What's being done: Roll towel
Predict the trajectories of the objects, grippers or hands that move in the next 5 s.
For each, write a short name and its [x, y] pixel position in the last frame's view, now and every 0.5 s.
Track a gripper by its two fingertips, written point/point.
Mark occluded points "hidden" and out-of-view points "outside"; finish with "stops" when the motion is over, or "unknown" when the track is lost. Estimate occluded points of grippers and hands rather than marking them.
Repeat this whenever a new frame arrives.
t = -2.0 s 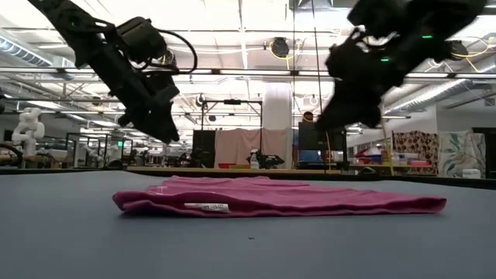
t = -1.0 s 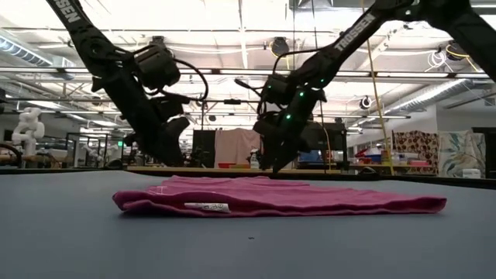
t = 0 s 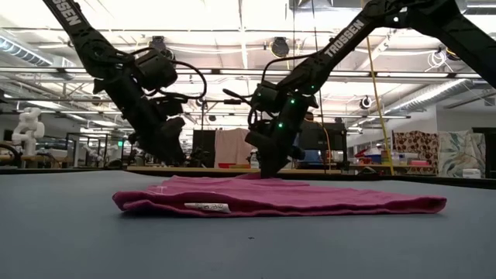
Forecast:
pink towel: [257, 196] [257, 196] [257, 196] [257, 196] [254, 195] [247, 187] [238, 172] [234, 164] [232, 159] [232, 156] [233, 155]
robot's left gripper: [169, 163]/[181, 163] [168, 163]/[179, 161] [170, 173]/[184, 171] [173, 180]/[185, 179] [180, 181]/[182, 181] [186, 160]/[186, 160] [191, 126]/[191, 126] [187, 112]/[187, 112] [173, 102]/[173, 102] [162, 116]/[161, 116] [150, 114]/[149, 114]
robot's right gripper: [262, 184]/[263, 184] [261, 185]/[261, 185] [261, 185]/[261, 185] [261, 185]/[261, 185] [262, 185]/[262, 185] [265, 164]/[265, 164] [276, 133]/[276, 133] [286, 129]/[286, 129] [296, 126]/[296, 126] [310, 130]/[310, 130] [319, 130]/[319, 130]

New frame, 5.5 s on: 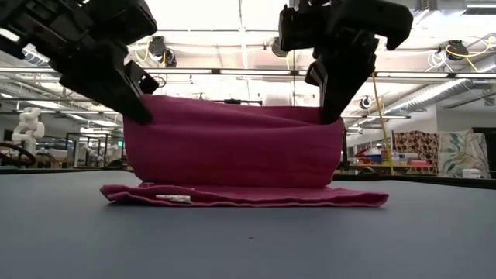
pink towel: [234, 153] [238, 155] [239, 156] [239, 156] [248, 164] [262, 179] [265, 184] [264, 184] [250, 172] [237, 157] [233, 143]
robot's left gripper: [145, 121]/[144, 120] [145, 133]/[145, 132] [136, 133]/[135, 133] [132, 122]/[131, 122] [123, 165]/[114, 163] [150, 155]/[139, 151] [178, 155]/[166, 134] [201, 174]/[188, 162] [187, 146]/[185, 144] [163, 103]/[162, 102] [171, 68]/[170, 68]
robot's right gripper: [329, 129]/[329, 129] [340, 128]/[340, 128] [345, 126]/[345, 126] [357, 142]/[357, 142] [374, 145]/[373, 145] [371, 153]/[367, 153] [361, 150]/[357, 151] [359, 149]/[355, 150] [357, 145]/[355, 146] [340, 134]/[339, 135] [294, 97]/[294, 97]

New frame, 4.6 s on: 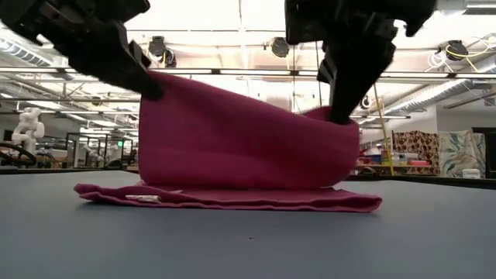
pink towel: [234, 153] [233, 141] [233, 135] [234, 140] [234, 145] [235, 148] [239, 146] [243, 141] stops
robot's left gripper: [162, 94]/[161, 93] [172, 68]/[172, 67] [156, 72]/[155, 71] [151, 90]/[150, 89] [137, 92]/[135, 91] [155, 105]/[154, 105] [182, 76]/[182, 76] [190, 69]/[190, 69] [181, 68]/[180, 68] [169, 77]/[169, 77] [162, 76]/[161, 75]
robot's right gripper: [333, 128]/[333, 128] [294, 94]/[294, 94] [307, 63]/[307, 63] [326, 77]/[326, 77] [330, 99]/[330, 99] [329, 107]/[329, 107] [312, 103]/[312, 103] [311, 75]/[311, 75] [321, 66]/[321, 66] [322, 65]/[322, 65] [328, 75]/[328, 75]

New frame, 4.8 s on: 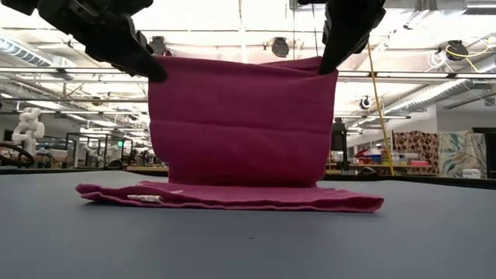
pink towel: [239, 138] [239, 141] [238, 144] [237, 146] [237, 149] [237, 152] [234, 154] [232, 156] [202, 170] [202, 167] [203, 166]
robot's left gripper: [164, 77]/[163, 77] [160, 93]/[159, 92] [153, 98]/[152, 97] [149, 97]/[148, 96] [151, 107]/[150, 106] [147, 119]/[145, 118] [143, 122]/[142, 121] [139, 124]/[137, 123] [137, 128]/[135, 127] [144, 118]/[142, 117] [147, 113]/[145, 112]
robot's right gripper: [327, 77]/[327, 77] [331, 82]/[331, 82] [335, 85]/[335, 85] [337, 103]/[337, 104] [345, 99]/[345, 99] [344, 103]/[344, 103] [344, 106]/[344, 107] [350, 102]/[349, 103] [344, 97]/[341, 103] [321, 148]/[320, 153] [316, 172]/[316, 175]

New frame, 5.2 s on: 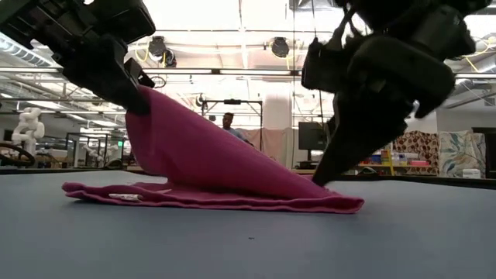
pink towel: [204, 165] [211, 164] [233, 161] [226, 164] [222, 165] [229, 162] [244, 156] [260, 139] [262, 145] stops
robot's left gripper: [148, 111]/[147, 110] [147, 111]/[145, 110] [151, 105]/[150, 104] [155, 100]/[154, 99] [155, 100]/[153, 99] [154, 101]/[153, 100] [167, 86]/[166, 85] [219, 45]/[219, 44] [214, 72]/[214, 72] [201, 80]/[201, 79] [188, 91]/[187, 90]
robot's right gripper: [313, 184]/[311, 187] [319, 178]/[319, 179] [332, 152]/[330, 155] [332, 150]/[328, 155] [328, 168]/[327, 172] [321, 190]/[319, 192] [351, 146]/[350, 146] [332, 67]/[332, 67] [336, 49]/[336, 49] [358, 60]/[358, 60] [361, 79]/[361, 79]

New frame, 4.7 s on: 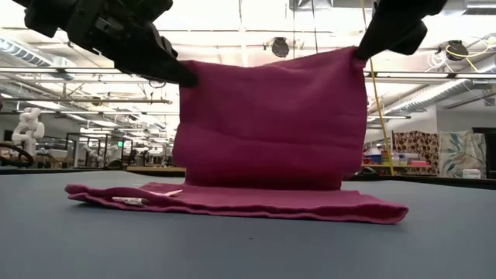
pink towel: [264, 143] [262, 148] [261, 153] [252, 161] [242, 171] [244, 174] [240, 177] [232, 191] [225, 202] [221, 203] [217, 205]
robot's left gripper: [196, 82]/[195, 81] [184, 94]/[184, 93] [172, 96]/[171, 95] [158, 114]/[156, 113] [140, 126]/[138, 125] [133, 146]/[131, 145] [120, 138]/[109, 134] [123, 133]/[102, 124] [57, 125]/[11, 108] [93, 85]/[52, 69] [88, 192]/[53, 190]
robot's right gripper: [358, 58]/[358, 58] [363, 80]/[363, 80] [369, 80]/[369, 80] [373, 133]/[373, 133] [374, 150]/[374, 150] [370, 140]/[370, 140] [376, 139]/[376, 140] [377, 133]/[371, 144] [367, 148]/[358, 158] [296, 102]/[295, 106] [193, 135]/[193, 135]

